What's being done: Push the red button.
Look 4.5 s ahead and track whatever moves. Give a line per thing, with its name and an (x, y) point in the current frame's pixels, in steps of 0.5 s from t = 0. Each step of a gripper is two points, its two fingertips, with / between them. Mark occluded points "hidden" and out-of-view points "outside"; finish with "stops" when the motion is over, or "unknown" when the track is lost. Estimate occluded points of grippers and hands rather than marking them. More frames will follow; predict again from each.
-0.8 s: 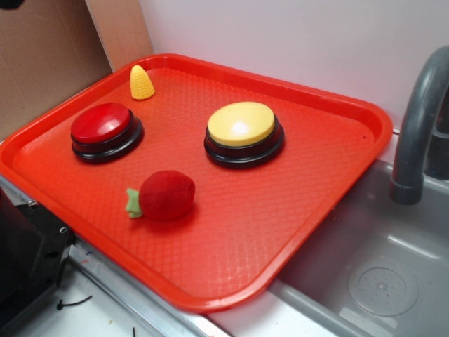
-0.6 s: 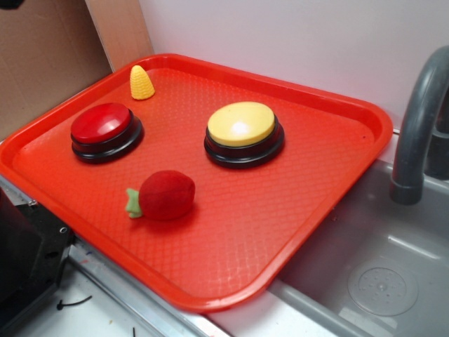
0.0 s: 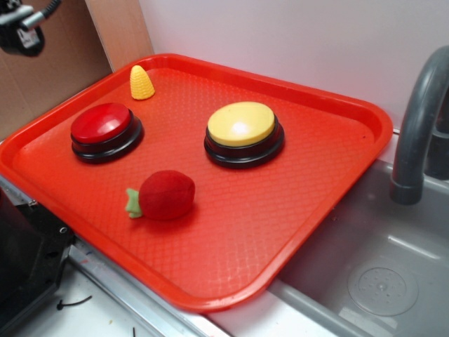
robot's right gripper: outside/(37, 52) (36, 99)/(69, 109) (79, 114)/(109, 128) (96, 113)/(124, 127) (66, 96)/(97, 108) (49, 70)/(84, 82) (47, 57)/(82, 66) (43, 42)/(78, 52) (40, 33)/(76, 42) (37, 21)/(73, 29)

